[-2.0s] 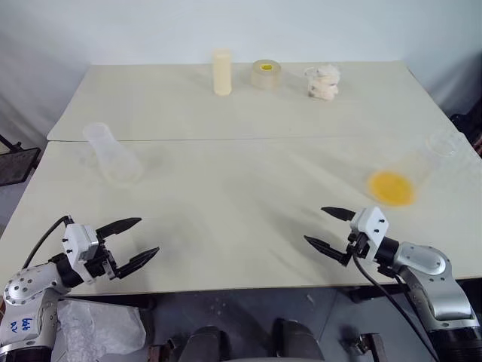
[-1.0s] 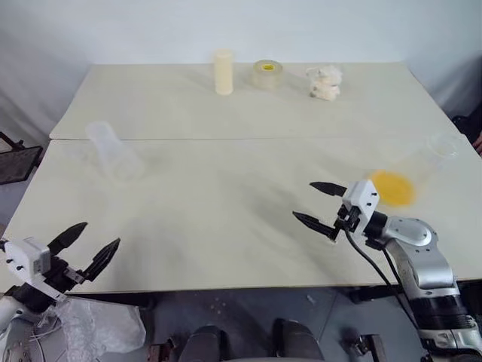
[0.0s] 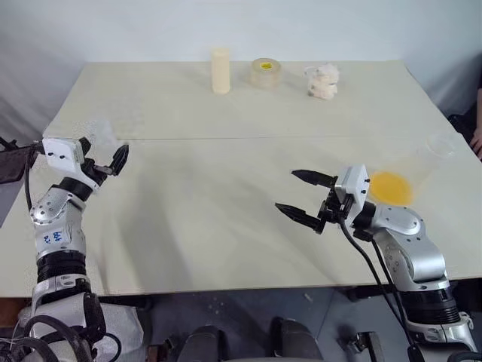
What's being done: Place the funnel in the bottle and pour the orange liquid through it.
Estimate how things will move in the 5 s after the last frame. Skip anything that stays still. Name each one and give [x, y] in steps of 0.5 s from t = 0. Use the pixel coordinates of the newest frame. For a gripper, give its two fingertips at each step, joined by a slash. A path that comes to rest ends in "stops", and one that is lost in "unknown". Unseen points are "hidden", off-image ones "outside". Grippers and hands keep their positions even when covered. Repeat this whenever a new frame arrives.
frosted plastic conical bottle: [115, 156] [125, 152] [134, 147] [222, 168] [264, 184] [266, 193] stops
left gripper: [85, 137]/[127, 144] [99, 132]/[134, 140] [114, 127]/[140, 137] [212, 146]/[231, 163] [259, 158]/[274, 181] [258, 161]/[270, 192] [211, 153]/[224, 182] [109, 159]/[140, 176] [55, 172]/[94, 178] [56, 152]/[97, 152] [57, 145]/[96, 143]
right gripper: [291, 172]/[274, 204] [291, 174]/[275, 206] [292, 176]/[276, 207] [307, 184]/[291, 217] [315, 192]/[299, 224] [319, 195]/[301, 227] [318, 194]/[302, 226] [319, 194]/[305, 228] [316, 186]/[303, 224] [311, 177]/[297, 218] [311, 175]/[294, 216]

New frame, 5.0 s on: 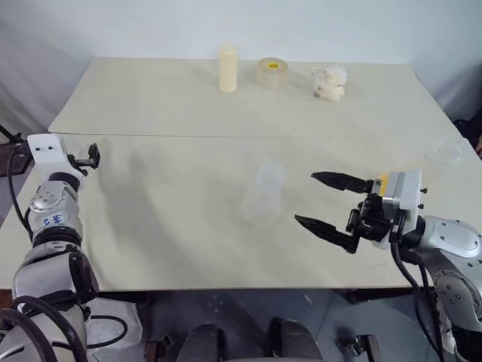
clear funnel: [87, 151] [87, 151] [90, 149] [104, 148] [160, 137] [216, 130] [247, 148] [263, 146] [272, 150] [270, 157] [273, 164]
left gripper: [57, 145]/[96, 143] [68, 143]/[101, 142] [84, 149]/[90, 149] [98, 148]/[103, 149] [154, 138]/[157, 141] [204, 130]/[205, 134] [232, 145]/[231, 149] [249, 143]/[247, 147] [259, 148]/[258, 151] [257, 148]/[253, 160] [259, 117]/[246, 161]
right gripper: [311, 175]/[294, 216] [313, 177]/[297, 217] [313, 178]/[296, 219] [315, 170]/[298, 212] [316, 167]/[300, 206] [325, 170]/[309, 208] [331, 169]/[311, 204] [331, 172]/[310, 207] [332, 174]/[310, 208] [334, 175]/[311, 209] [351, 177]/[324, 208]

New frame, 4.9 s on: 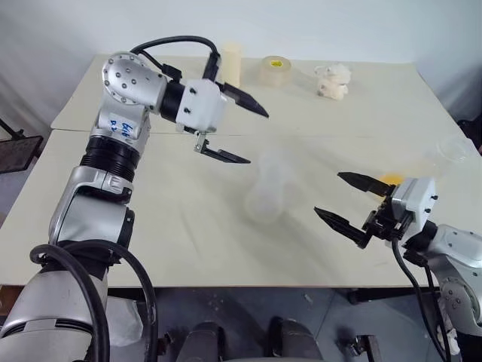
large clear glass flask: [413, 171] [413, 171] [413, 171] [413, 171] [413, 171] [408, 165] [369, 140] [334, 121] [322, 116] [326, 102] [326, 96]
left gripper: [269, 117]/[251, 162] [230, 129]/[231, 168] [223, 177]/[223, 209] [222, 186]/[225, 220] [223, 186]/[225, 220] [222, 182]/[225, 216] [215, 168]/[218, 202] [211, 160]/[213, 195] [212, 164]/[214, 198] stops
right gripper: [337, 173]/[314, 207] [404, 190]/[363, 209] [456, 194]/[409, 198] [474, 169]/[427, 167] [465, 153]/[423, 148] [444, 150]/[409, 143] [369, 119]/[344, 141] [302, 102]/[292, 142] [284, 118]/[283, 151] [284, 115]/[287, 149] [282, 114]/[287, 148]

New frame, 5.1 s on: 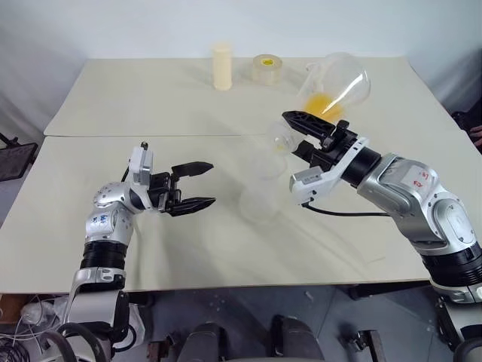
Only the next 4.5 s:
large clear glass flask: [326, 95] [325, 92] [325, 90] [326, 86] [326, 86] [324, 87] [323, 89] [338, 105] [365, 133] [392, 161]
left gripper: [214, 166]/[216, 199] [215, 163]/[218, 197] [215, 162]/[218, 196] [216, 161]/[219, 194] [217, 160]/[220, 193] [219, 159]/[221, 192] [220, 159]/[222, 191] [222, 158]/[225, 190] [221, 161]/[227, 188] [220, 163]/[229, 187]
right gripper: [282, 114]/[287, 148] [279, 114]/[287, 147] [279, 114]/[288, 146] [279, 114]/[289, 144] [280, 114]/[289, 144] [280, 112]/[288, 144] [280, 110]/[286, 143] [313, 105]/[305, 137] [369, 123]/[347, 133] [426, 141]/[389, 130]

